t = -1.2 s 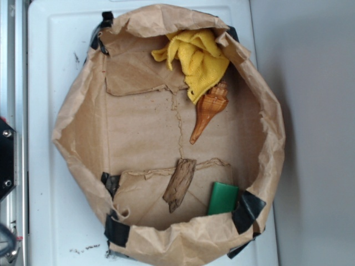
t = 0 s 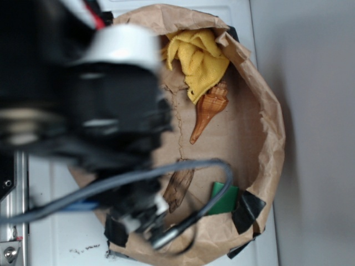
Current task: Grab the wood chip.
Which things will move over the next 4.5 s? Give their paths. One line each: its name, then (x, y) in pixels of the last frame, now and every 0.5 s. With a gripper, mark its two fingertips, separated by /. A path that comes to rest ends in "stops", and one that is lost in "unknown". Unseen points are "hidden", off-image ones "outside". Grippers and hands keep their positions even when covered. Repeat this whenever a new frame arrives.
brown wood chip: (180, 185) (180, 185) (180, 185) (180, 185) (180, 185) (180, 186) (180, 187) (176, 188) (166, 189) hidden
robot's right gripper: (92, 150)/(131, 218) (147, 115)/(188, 166) (147, 114)/(189, 166) (148, 126)/(184, 167) (154, 140)/(187, 179) (185, 155)/(217, 194) (191, 158)/(223, 197) (184, 158)/(212, 197) (146, 157)/(171, 198) (133, 166)/(151, 199)

